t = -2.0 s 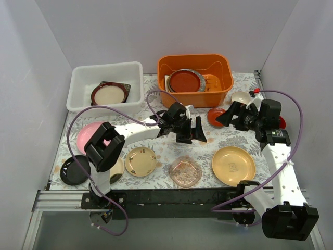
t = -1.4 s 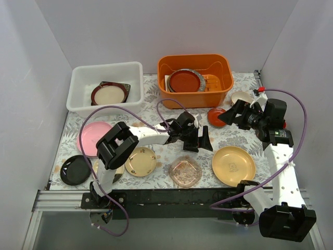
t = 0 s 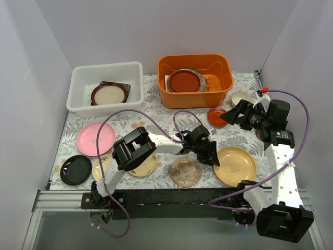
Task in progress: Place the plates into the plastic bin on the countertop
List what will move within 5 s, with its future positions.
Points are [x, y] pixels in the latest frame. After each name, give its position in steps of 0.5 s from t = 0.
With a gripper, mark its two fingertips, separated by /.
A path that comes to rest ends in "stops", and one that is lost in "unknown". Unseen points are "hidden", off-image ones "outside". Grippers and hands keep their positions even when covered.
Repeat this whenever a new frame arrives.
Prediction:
large yellow plate: [235, 166] [235, 167] [235, 167] [232, 160] [221, 144] [201, 121] [174, 95] [146, 80] [124, 80] [106, 81] [108, 88]
robot's left gripper: [215, 165]/[219, 165] [216, 166]/[217, 166] [216, 165]/[217, 165] [211, 160]/[212, 160] [204, 142]/[205, 142] [182, 123]/[183, 123] [155, 100]/[157, 100] [128, 88]/[129, 87] [103, 88]/[104, 87] [95, 96]/[96, 95] [97, 102]/[98, 101]

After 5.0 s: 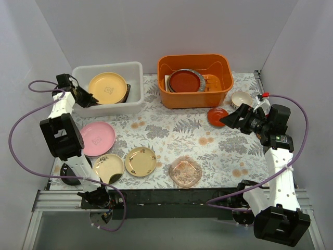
robot's left gripper: [97, 102]/[97, 101] [97, 101]/[98, 100] [98, 99]/[99, 98] [99, 100]/[100, 97] [96, 103]/[103, 93] [88, 97]/[97, 84] [84, 89]/[95, 74] [97, 110]/[109, 97] [106, 130]/[123, 121] [105, 137]/[123, 133] [106, 144]/[118, 142]
robot's right gripper: [220, 119]/[231, 123] [220, 120]/[230, 124] [220, 121]/[230, 125] [219, 122]/[230, 126] [219, 122]/[230, 126] [219, 122]/[229, 126] [218, 124]/[227, 128] [217, 126]/[226, 130] [216, 128]/[226, 132] stops

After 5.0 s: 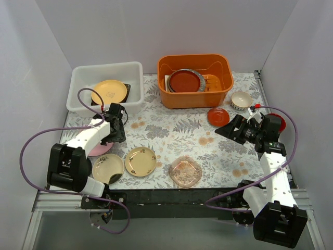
pink plate: [96, 139] [95, 140] [91, 147] [91, 148] [91, 144] [91, 135] [90, 119] [92, 96] [93, 89] [96, 85] [100, 84]
black plate: [75, 170] [74, 171] [70, 178] stops
robot's left gripper: [106, 144]/[118, 142] [108, 146]/[117, 145] [110, 146]/[111, 146] [108, 145]/[110, 145] [110, 136]/[111, 135] [108, 127]/[109, 127] [107, 113]/[109, 112] [109, 93]/[111, 92] [112, 89]/[113, 88] [112, 79]/[114, 79] [115, 81]/[116, 81]

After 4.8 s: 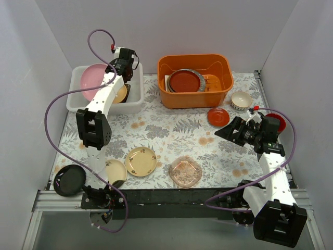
pink plate: [99, 83] [101, 85] [103, 87] [107, 89] [109, 92] stops
robot's left gripper: [115, 80]/[117, 80] [115, 82]/[117, 82] [118, 85]/[120, 85] [119, 85]/[124, 85] [116, 87]/[129, 85] [115, 76]/[134, 72] [124, 91]/[140, 86] [134, 123]/[146, 115] [133, 134]/[145, 125] [132, 139]/[143, 130] [129, 143]/[142, 133]
robot's right gripper: [216, 132]/[225, 136] [216, 132]/[225, 136] [216, 132]/[225, 137] [216, 132]/[225, 137] [216, 132]/[225, 136] [216, 133]/[225, 136] [215, 135]/[225, 139] [214, 140]/[224, 143] [208, 143]/[218, 145] [188, 153]/[199, 152] [170, 151]/[180, 150]

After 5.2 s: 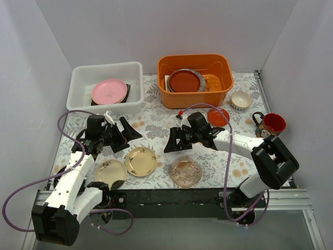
small beige floral plate: [140, 161] [140, 161] [140, 162] [140, 163] [146, 151] [147, 142] [147, 138] [146, 133] [146, 126] [145, 115] [135, 91]
robot's left gripper: [129, 145]/[142, 135] [129, 146]/[141, 136] [129, 146]/[141, 136] [129, 146]/[141, 136] [126, 147]/[139, 138] [128, 147]/[138, 139] [133, 141]/[138, 138] [137, 140]/[137, 139] [136, 136]/[137, 135] [135, 120]/[136, 119] [123, 95]/[124, 94]
robot's right gripper: [164, 151]/[174, 150] [153, 154]/[161, 153] [149, 158]/[155, 157] [152, 159]/[152, 159] [159, 150]/[159, 150] [162, 137]/[162, 137] [160, 134]/[160, 134] [158, 134]/[164, 133] [160, 135]/[171, 133] [167, 140]/[178, 138] [173, 146]/[185, 145]

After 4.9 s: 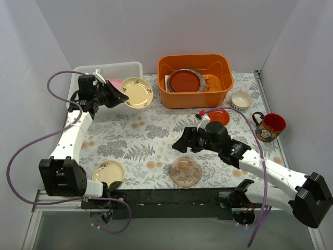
small beige floral plate: [136, 93] [127, 77] [120, 79] [114, 82] [111, 88] [112, 90] stops
robot's left gripper: [127, 98]/[128, 97] [119, 82]/[120, 81] [115, 81]/[115, 80] [104, 87]/[105, 86] [106, 94]/[106, 93] [105, 97]/[108, 92] [103, 101]/[109, 90] [97, 96]/[106, 84] [93, 87]/[103, 74] [96, 90]/[106, 77] [91, 98]/[104, 86]
robot's right gripper: [172, 146]/[184, 144] [178, 150]/[190, 149] [179, 152]/[191, 151] [178, 154]/[190, 152] [177, 154]/[189, 153] [176, 154]/[188, 153] [176, 154]/[188, 153] [176, 155]/[188, 153] [173, 154]/[185, 152] [165, 151]/[176, 149] [145, 158]/[156, 153]

